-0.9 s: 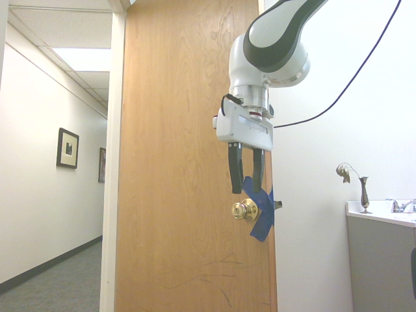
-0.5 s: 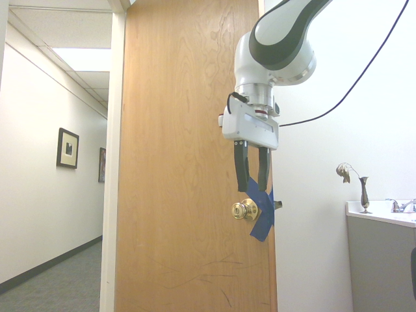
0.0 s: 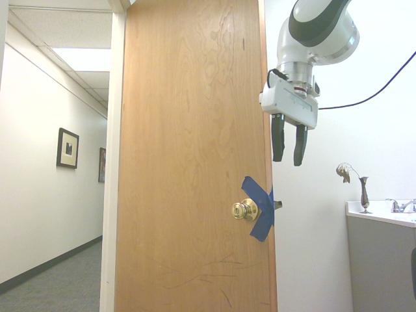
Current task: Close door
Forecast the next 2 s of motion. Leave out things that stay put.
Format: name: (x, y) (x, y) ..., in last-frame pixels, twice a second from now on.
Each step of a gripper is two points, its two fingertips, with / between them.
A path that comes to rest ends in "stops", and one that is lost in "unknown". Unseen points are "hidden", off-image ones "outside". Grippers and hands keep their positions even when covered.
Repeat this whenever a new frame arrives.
robot gripper: (277, 161)/(297, 165) (283, 163)/(306, 168) (291, 164)/(316, 168) (276, 166)/(300, 171) (260, 168)/(284, 174)

